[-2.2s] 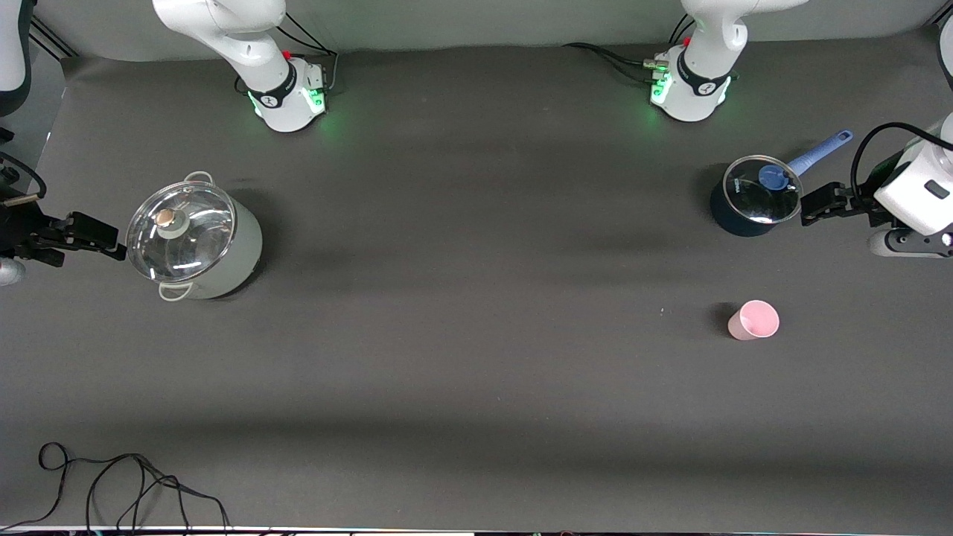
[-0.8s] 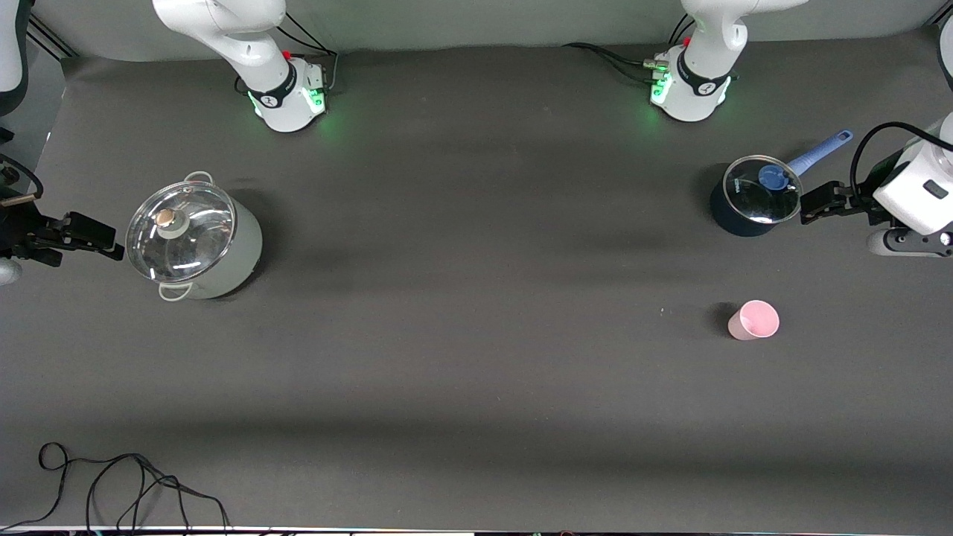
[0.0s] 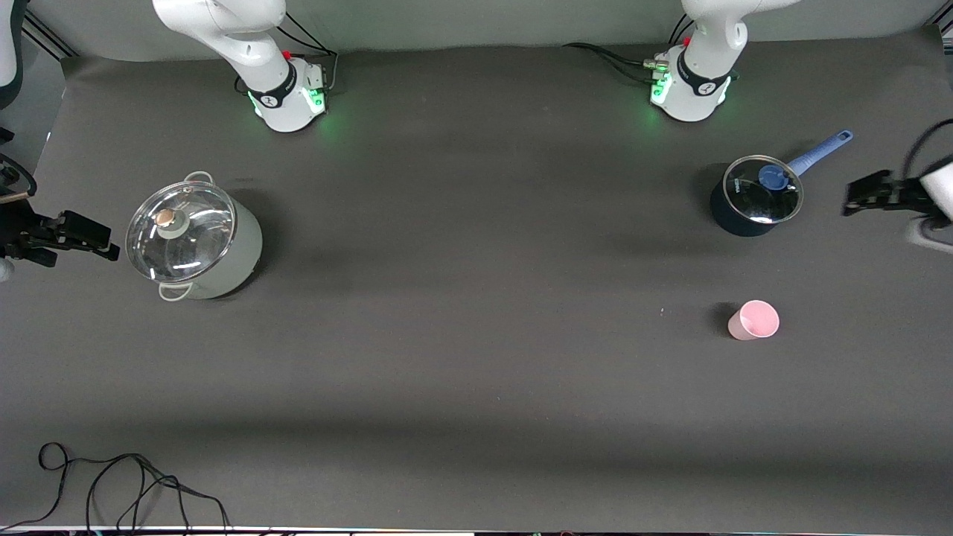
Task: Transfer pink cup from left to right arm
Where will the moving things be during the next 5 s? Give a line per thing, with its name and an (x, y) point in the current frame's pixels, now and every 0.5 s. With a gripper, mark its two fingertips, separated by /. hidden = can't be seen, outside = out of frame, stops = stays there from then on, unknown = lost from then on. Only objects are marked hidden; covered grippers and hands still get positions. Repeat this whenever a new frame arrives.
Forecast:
pink cup: (753, 320) (753, 320) (753, 320) (753, 320) (753, 320) (753, 320) (752, 319) (748, 319) (742, 324) (723, 348) (679, 393)
robot's left gripper: (846, 211)/(908, 227) (908, 225)/outside (893, 252)/(918, 297) (824, 278)/(837, 317) (772, 293)/(785, 331) (757, 298)/(770, 337) (751, 299)/(763, 336) (736, 303)/(749, 340) (724, 314)/(734, 342) (698, 334)/(707, 365) (657, 388)/(670, 423)
robot's right gripper: (57, 261)/(115, 255) (57, 261)/(114, 256) (47, 260)/(105, 256) (53, 256)/(106, 260) (65, 246)/(103, 272) (71, 244)/(105, 274) (71, 244)/(105, 274) (71, 244)/(105, 274) (66, 250)/(113, 265) (57, 243)/(105, 257) (75, 228)/(102, 265)

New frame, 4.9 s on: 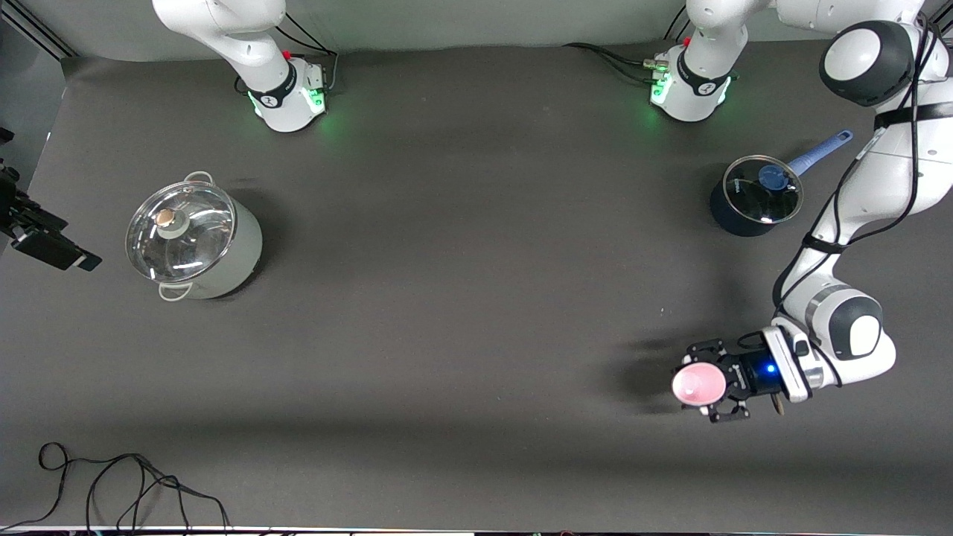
pink cup: (698, 384) (632, 415) (551, 406) (454, 364) (400, 318) (382, 309) (377, 304) stops
robot's left gripper: (671, 374)/(682, 407) (601, 406)/(618, 444) (510, 405)/(536, 444) (419, 359)/(448, 395) (372, 316)/(402, 350) (355, 310)/(384, 342) (352, 306)/(380, 338) (345, 300)/(373, 332) stops
robot's right gripper: (64, 230)/(96, 264) (78, 229)/(104, 267) (81, 231)/(108, 269) (87, 231)/(112, 269) (110, 218)/(141, 247) (171, 213)/(213, 234) (287, 235)/(342, 252) (285, 237)/(339, 255) (303, 265)/(352, 285) (321, 283)/(367, 305) (329, 273)/(374, 292)

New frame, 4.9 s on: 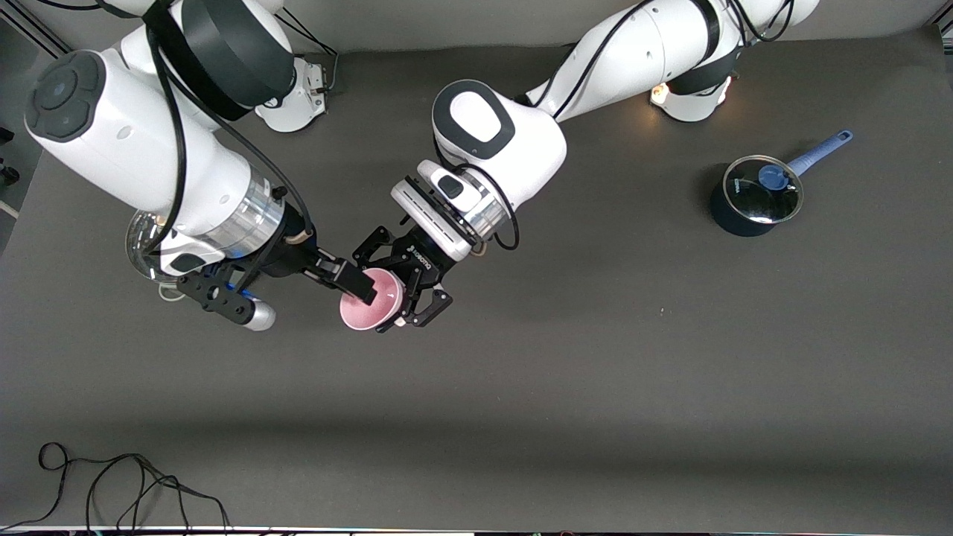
pink cup: (372, 299) (372, 299) (372, 299) (372, 299) (372, 299) (369, 297) (371, 298) (364, 311) (234, 345) (124, 349) (115, 341)
robot's left gripper: (346, 301)/(375, 333) (346, 301)/(375, 333) (346, 302)/(375, 334) (346, 301)/(375, 334) (346, 301)/(375, 334) (344, 299)/(372, 331) (345, 300)/(373, 332) (355, 303)/(397, 348) (386, 333)/(430, 376) (457, 381)/(496, 426) (549, 381)/(577, 430)
robot's right gripper: (326, 279)/(371, 298) (326, 264)/(373, 283) (315, 260)/(363, 279) (321, 267)/(366, 285) (334, 276)/(363, 288) (348, 286)/(357, 290) (350, 288)/(354, 289) (344, 300)/(345, 301) (232, 353)/(233, 354) (60, 351)/(61, 350) (84, 351)/(86, 351)

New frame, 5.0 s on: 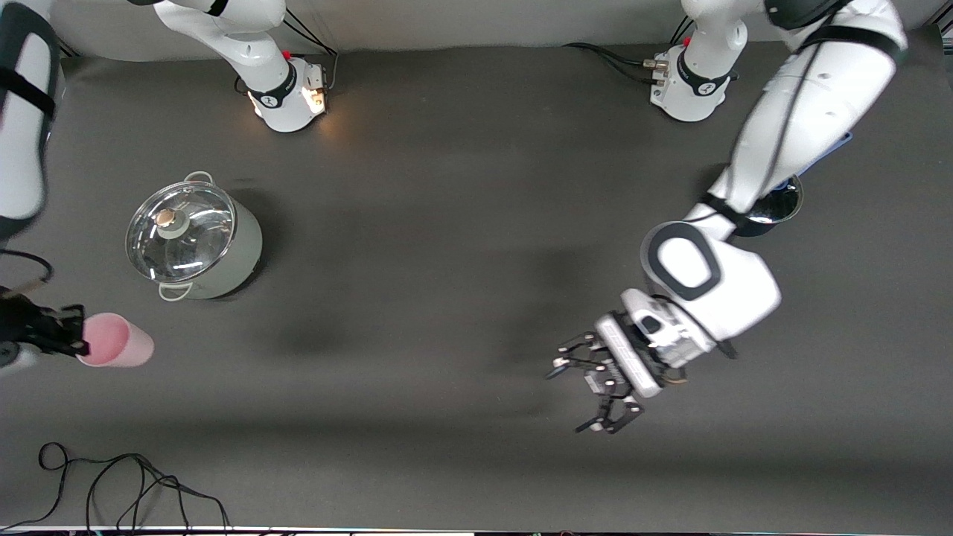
pink cup: (115, 341) (162, 331) (183, 324) (195, 337) (204, 357) (206, 365) stops
robot's left gripper: (549, 381)/(576, 430) (698, 333)/(711, 381) (835, 271)/(848, 322) (903, 225)/(941, 272) (899, 215)/outside (897, 221)/outside (884, 210)/(947, 214) (878, 210)/(945, 212) (867, 213)/(934, 216) (832, 209)/(899, 215) (831, 205)/(898, 212)
robot's right gripper: (83, 351)/(85, 350) (136, 339)/(137, 338) (161, 329)/(162, 328) (172, 342)/(173, 342) (183, 363)/(184, 363) (184, 371)/(185, 371) (185, 372)/(186, 371) (181, 373)/(193, 369) (165, 377)/(202, 364) (156, 376)/(194, 362) (115, 350)/(157, 340)

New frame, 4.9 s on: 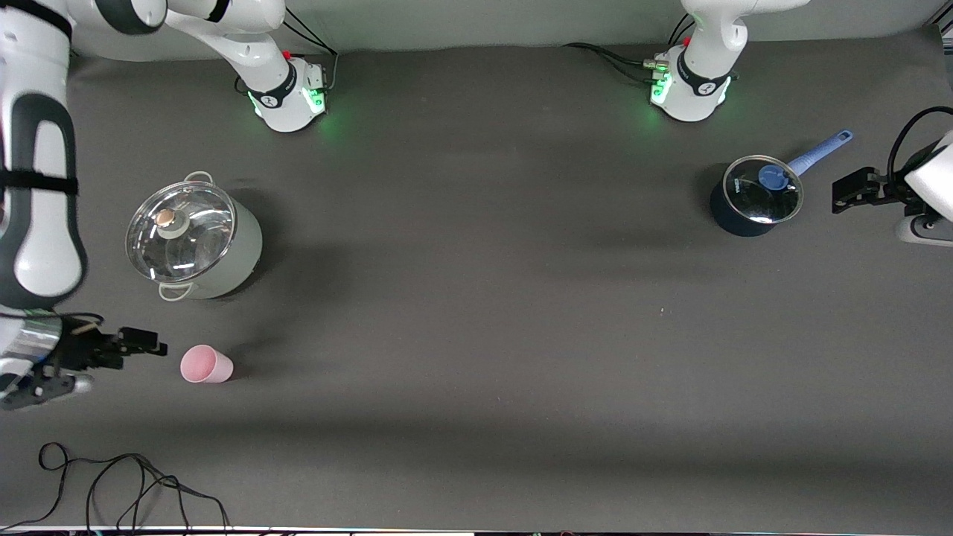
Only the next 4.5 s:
robot's left gripper: (836, 207)/(903, 214) (821, 213)/(884, 221) (821, 215)/(883, 224) (825, 213)/(891, 221) (815, 204)/(882, 215) stops
robot's right gripper: (124, 362)/(164, 351) (102, 328)/(146, 323) (91, 304)/(133, 310) (58, 282)/(106, 288) (54, 270)/(106, 276) (58, 259)/(111, 263) (67, 260)/(122, 263) (64, 252)/(121, 249) (67, 234)/(123, 230) (63, 233)/(119, 230)

